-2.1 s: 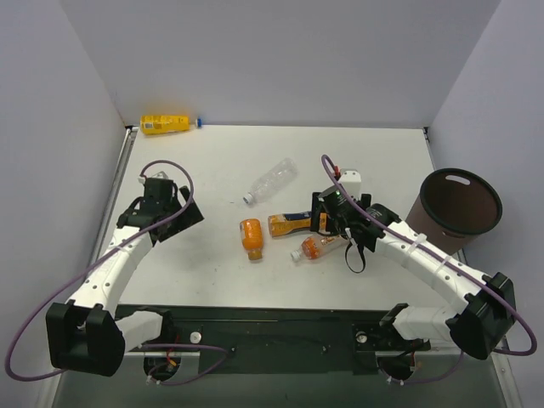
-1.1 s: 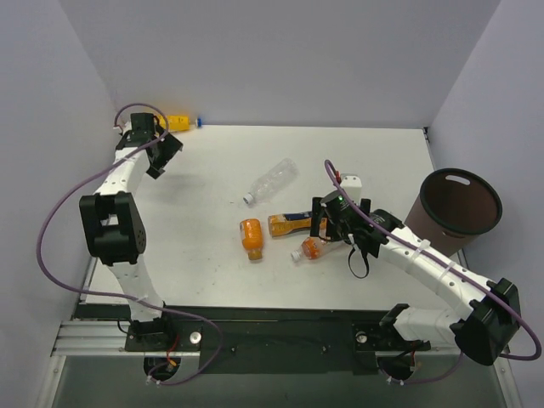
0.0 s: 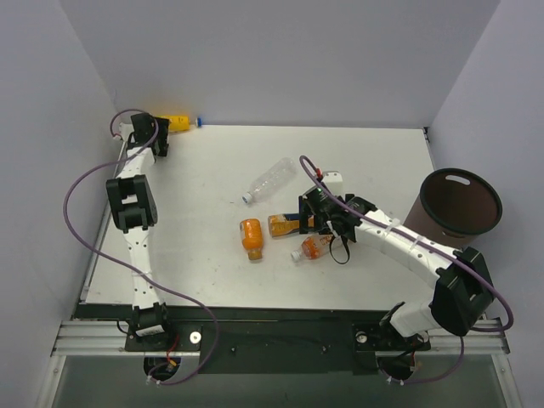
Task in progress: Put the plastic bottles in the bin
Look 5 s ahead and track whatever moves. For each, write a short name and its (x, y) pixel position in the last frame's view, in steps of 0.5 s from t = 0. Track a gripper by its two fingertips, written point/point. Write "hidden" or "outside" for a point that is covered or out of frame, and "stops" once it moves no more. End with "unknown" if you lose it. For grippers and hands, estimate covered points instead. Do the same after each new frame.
yellow bottle with blue cap: (168, 124) (168, 124) (169, 124) (171, 129) (180, 136) (215, 146) (264, 195) (272, 203) (273, 204) (302, 191) (347, 171)
left gripper: (167, 136)/(164, 119) (167, 136)/(161, 115) (166, 136)/(159, 115) (165, 139)/(160, 122) (168, 144)/(169, 128) (201, 150)/(210, 135) (256, 193)/(265, 183) (259, 199)/(269, 189) (259, 200)/(269, 190) (258, 202)/(271, 194) (254, 204)/(272, 197)
right gripper: (301, 232)/(343, 231) (297, 230)/(335, 229) (296, 227)/(333, 226) (300, 225)/(341, 224) (305, 228)/(351, 228) (307, 225)/(355, 226) (293, 217)/(339, 216) (264, 221)/(294, 219) (262, 222)/(285, 221) (292, 209)/(315, 210) (336, 191)/(360, 195)

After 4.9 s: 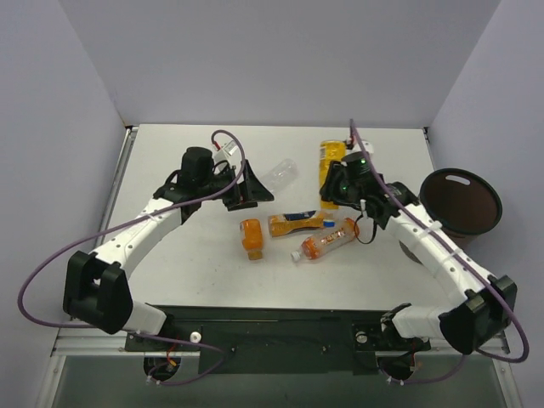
yellow bottle with blue cap: (331, 178) (431, 134) (483, 153) hidden (451, 210) (451, 210) (451, 210) (451, 210) (451, 210) (451, 210) hidden
orange-labelled bottle with white cap: (327, 240) (327, 240) (327, 240) (327, 240) (327, 240) (327, 240) (327, 240) (327, 240) (331, 241) (368, 167) (468, 153)
left gripper: (256, 205)/(273, 198) (247, 200)/(265, 195) (245, 206)/(263, 200) (242, 206)/(260, 199) (229, 210)/(248, 201) (220, 221)/(239, 209) (223, 229)/(241, 218) (224, 229)/(243, 221) (226, 230)/(245, 222) (230, 227)/(248, 218) (227, 231)/(246, 222)
right gripper: (322, 196)/(345, 200) (404, 164)/(435, 173) (449, 169)/(478, 189) (433, 162)/(492, 192) (345, 193)/(403, 208) (312, 219)/(344, 251) (320, 225)/(339, 252) (320, 228)/(335, 251) (326, 231)/(338, 250) (354, 175)/(375, 187) (432, 174)/(462, 190)

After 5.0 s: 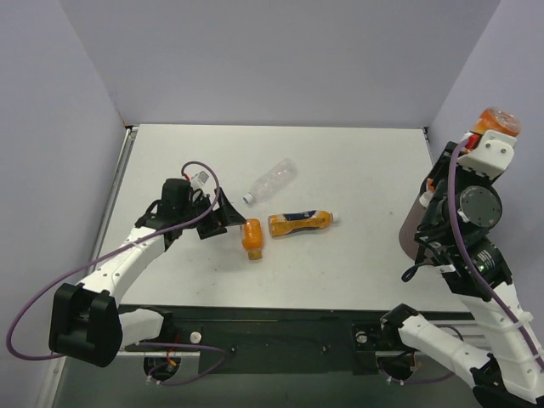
orange-labelled bottle with white cap: (472, 153) (503, 156) hidden hidden hidden hidden (439, 199) stops
orange bottle with dark blue label: (301, 223) (301, 223) (301, 223) (301, 223) (301, 223) (301, 223) (301, 223) (302, 225) (307, 218) (378, 189) (459, 162)
left gripper: (227, 231)/(246, 222) (225, 234)/(244, 225) (216, 236)/(237, 229) (209, 236)/(230, 229) (201, 236)/(222, 228) (198, 237)/(213, 228) (196, 238)/(205, 229) (196, 238)/(205, 229) (197, 239)/(207, 229) (198, 239)/(210, 229) (199, 238)/(213, 229)
right gripper: (435, 174)/(466, 190) (472, 169)/(501, 192) (461, 158)/(500, 191) (442, 156)/(496, 188) (386, 169)/(441, 187) (336, 212)/(357, 199) (298, 240)/(294, 208) (295, 237)/(295, 214) (299, 223)/(308, 207) (361, 198)/(381, 196) (431, 173)/(463, 187)

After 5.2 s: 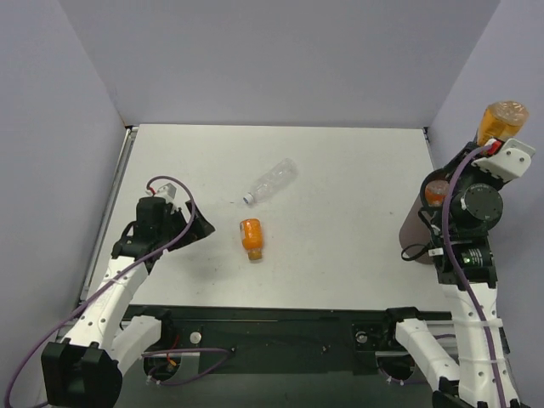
orange bottle with dark blue label: (484, 153) (489, 174) (471, 211) (465, 218) (464, 219) (464, 219) (464, 219) (464, 219) (464, 219) (464, 219) hidden
clear plastic bottle: (271, 181) (271, 181) (271, 181) (271, 181) (271, 181) (271, 181) (271, 181) (273, 181) (289, 160) (316, 122) hidden
right gripper: (453, 165)/(488, 184) (460, 170)/(497, 200) (449, 178)/(494, 226) (395, 174)/(447, 206) (306, 181)/(359, 187) (282, 172)/(309, 186) (273, 164)/(292, 186) (271, 165)/(288, 185) (289, 150)/(305, 164) (358, 122)/(381, 137) (452, 144)/(480, 167)

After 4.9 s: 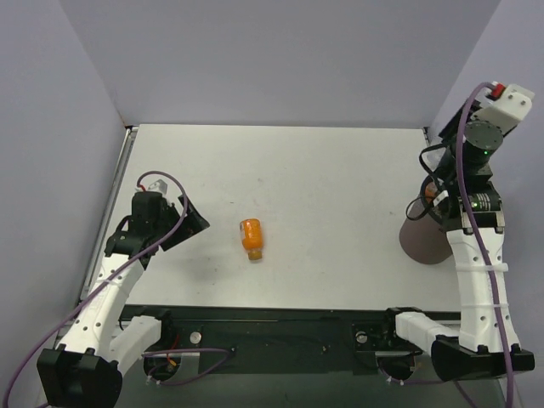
short orange juice bottle: (252, 238) (252, 238) (252, 238) (252, 238) (252, 238) (252, 238) (252, 238) (252, 238) (256, 234) (271, 221) (355, 138)
left gripper: (194, 234)/(209, 225) (196, 232)/(212, 224) (196, 231)/(212, 224) (196, 227)/(213, 218) (195, 228)/(212, 219) (195, 230)/(211, 220) (193, 230)/(207, 222) (190, 230)/(200, 221) stops
right gripper: (442, 136)/(471, 155) (470, 160)/(497, 190) (471, 160)/(496, 187) (449, 171)/(475, 192) (428, 156)/(470, 183) (408, 139)/(459, 169) (313, 171)/(364, 184) (260, 230)/(300, 230) (244, 238)/(273, 236) (257, 225)/(282, 223) (365, 147)/(393, 159)

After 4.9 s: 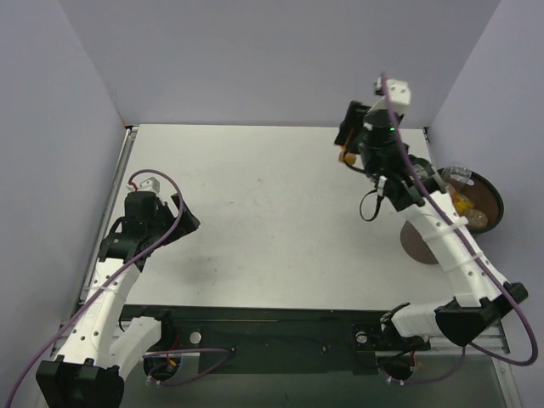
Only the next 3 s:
short orange juice bottle: (355, 138) hidden hidden hidden hidden (476, 194) (476, 194)
right gripper: (337, 142)/(365, 150) (429, 157)/(459, 177) (468, 165)/(505, 192) (458, 164)/(505, 196) (441, 163)/(499, 198) (361, 185)/(420, 202) (327, 218)/(380, 225)

